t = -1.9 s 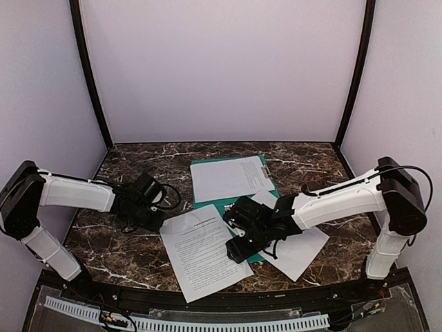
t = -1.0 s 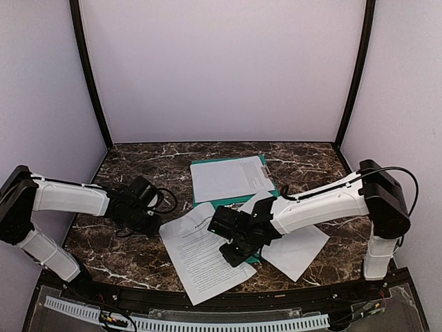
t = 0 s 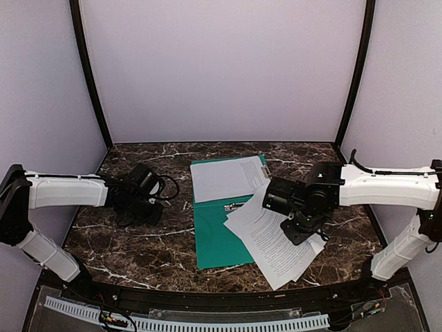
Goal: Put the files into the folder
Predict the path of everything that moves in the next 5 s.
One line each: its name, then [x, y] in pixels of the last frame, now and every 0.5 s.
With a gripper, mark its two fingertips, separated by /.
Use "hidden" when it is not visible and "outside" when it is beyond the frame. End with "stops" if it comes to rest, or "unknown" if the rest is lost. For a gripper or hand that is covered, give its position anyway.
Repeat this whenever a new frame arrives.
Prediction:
printed Acknowledgements sheet: [274, 236] [276, 239] [276, 240] [276, 241] [275, 248] [272, 254] [271, 252] [272, 238] [272, 217] [269, 209] [273, 206]
plain white paper sheet: [279, 234] [279, 234] [279, 234] [279, 234] [279, 242] [274, 249] [271, 250] [272, 236] [272, 214] [269, 207] [271, 204]
robot's left gripper: [157, 217]/[158, 217] [159, 217]/[161, 217] [191, 224]/[200, 226] [225, 236]/[236, 235] [227, 241]/[239, 238] [226, 237]/[237, 235] [224, 235]/[235, 233] [217, 225]/[228, 223] [234, 219]/[241, 215] [237, 217]/[243, 213] [246, 215]/[248, 211]
robot's right gripper: [297, 233]/[300, 231] [303, 234]/[313, 225] [286, 219]/[310, 206] [281, 220]/[304, 214] [280, 225]/[300, 223] [272, 236]/[289, 236] [280, 240]/[284, 240] [281, 215]/[283, 215] [277, 199]/[278, 199] [277, 193]/[278, 193] [276, 190]/[277, 191]

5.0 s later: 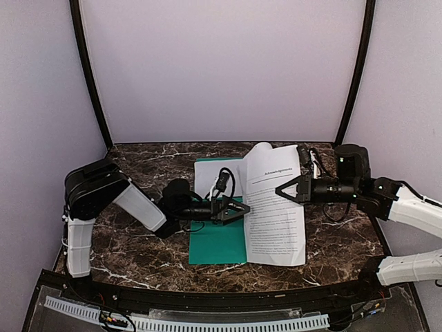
printed Acknowledgements sheet: [273, 206] [275, 205] [273, 203] [272, 207] [272, 212] [266, 217] [258, 222] [251, 224] [243, 228] [240, 214] [241, 216]
plain white paper sheet: [271, 203] [273, 202] [272, 200] [272, 204] [272, 208] [267, 212] [259, 217] [254, 220] [248, 224] [245, 210] [246, 213]
robot's left gripper: [247, 215]/[249, 210] [245, 215]/[248, 211] [245, 220]/[248, 215] [252, 220]/[254, 213] [252, 219]/[253, 216] [245, 221]/[245, 221] [239, 218]/[239, 218] [235, 221]/[235, 221] [228, 225]/[229, 225] [231, 212]/[231, 212] [232, 215]/[233, 215]
robot's right gripper: [276, 190]/[277, 191] [277, 189]/[278, 189] [275, 186]/[275, 186] [274, 192]/[275, 192] [278, 195]/[279, 196] [280, 207]/[285, 209] [279, 219]/[296, 222] [273, 232]/[291, 235] [264, 230]/[279, 234] [264, 230]/[277, 235] [261, 230]/[270, 235]

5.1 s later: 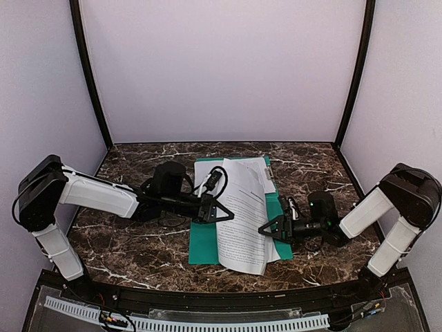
printed Acknowledgements sheet: [242, 217] [242, 225] [241, 234] [237, 235] [240, 235] [242, 234] [243, 234] [244, 233] [244, 232] [239, 232] [237, 232]
plain white paper sheet: [247, 214] [246, 220] [245, 229] [243, 232] [245, 230] [246, 230] [246, 232] [246, 231] [244, 231] [240, 232] [238, 232]
robot's left gripper: [233, 217]/[233, 217] [229, 223]/[230, 223] [223, 231]/[223, 231] [218, 235]/[222, 233] [216, 232]/[227, 228] [213, 238]/[220, 236] [219, 234]/[220, 234] [218, 236]/[219, 235] [220, 231]/[221, 231] [214, 233]/[214, 232] [210, 234]/[213, 232]
robot's right gripper: [259, 231]/[267, 235] [260, 230]/[264, 234] [261, 232]/[265, 235] [260, 235]/[263, 237] [262, 230]/[266, 232] [262, 230]/[267, 233] [262, 237]/[270, 240] stops

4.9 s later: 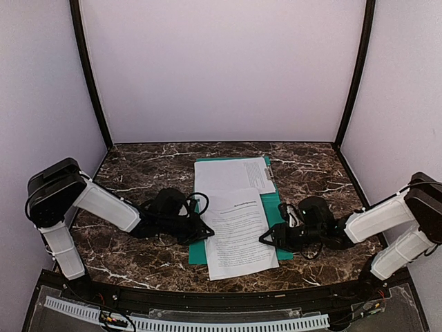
robot's left gripper: [211, 234]/[213, 233] [200, 229]/[211, 223] [189, 235]/[204, 230] [192, 232]/[204, 230] [191, 233]/[204, 234] [188, 234]/[201, 237] [188, 235]/[201, 238] stops
robot's right gripper: [260, 240]/[269, 243] [256, 237]/[265, 241] [255, 237]/[264, 240] [255, 237]/[264, 239] [255, 236]/[263, 239] [255, 237]/[263, 239] [255, 237]/[263, 239] [253, 236]/[262, 239] [251, 235]/[260, 237] [248, 233]/[255, 236] [249, 230]/[255, 233]

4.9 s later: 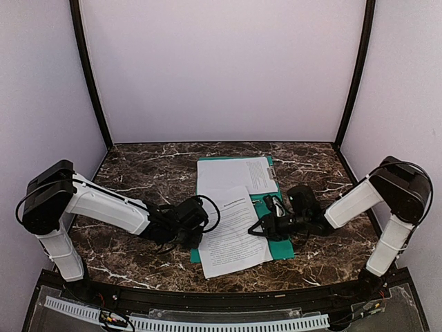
printed Acknowledgements sheet: [229, 230] [230, 229] [231, 229] [232, 228] [237, 216] [248, 185] [249, 169] [249, 166] [253, 163] [252, 168] [248, 196]
plain white paper sheet: [231, 229] [231, 228] [231, 228] [232, 228] [235, 217] [247, 186] [248, 170] [248, 166] [253, 164] [252, 169] [248, 197]
robot's left gripper: [186, 235]/[198, 239] [187, 235]/[198, 239] [187, 235]/[198, 239] [187, 233]/[200, 238] [169, 218]/[195, 229] [168, 197]/[190, 200] [194, 193]/[207, 195] [219, 197]/[222, 193] [230, 199]/[230, 188] [232, 200]/[232, 189] [219, 188]/[221, 186]
robot's right gripper: [249, 231]/[255, 234] [247, 227]/[251, 230] [248, 226]/[251, 228] [249, 227]/[249, 227] [253, 217]/[253, 217] [256, 186]/[256, 186] [253, 167]/[253, 167] [254, 162]/[254, 162] [255, 163]/[255, 163] [257, 163]/[257, 163] [267, 198]/[267, 199]

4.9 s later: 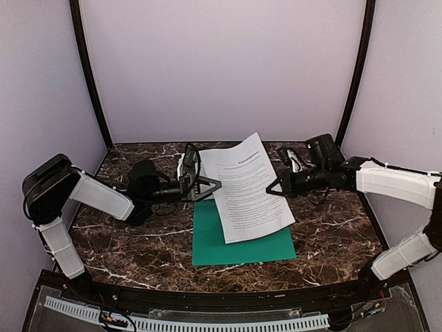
printed Acknowledgements sheet: [248, 190] [250, 222] [250, 222] [251, 224] [252, 224] [251, 224] [249, 225] [245, 226] [227, 225] [212, 232] [211, 237]
plain white paper sheet: [248, 190] [250, 222] [250, 222] [251, 224] [252, 224] [251, 224] [249, 225] [245, 226] [227, 223] [211, 230] [210, 235]
robot's left gripper: [220, 187]/[220, 185] [207, 204]/[220, 203] [206, 225]/[222, 222] [207, 214]/[223, 209] [217, 214]/[228, 210] [218, 222]/[224, 217] [221, 226]/[224, 224] [220, 224]/[220, 224] [208, 213]/[208, 213] [193, 216]/[193, 216] [192, 220]/[192, 221]
robot's right gripper: [267, 191]/[267, 191] [268, 220]/[269, 220] [268, 219]/[268, 219] [270, 225]/[270, 225] [270, 227]/[271, 227] [269, 227]/[270, 228] [267, 229]/[268, 230] [261, 225]/[272, 227] [263, 201]/[276, 196] [254, 200]/[258, 184] [240, 210]/[240, 201]

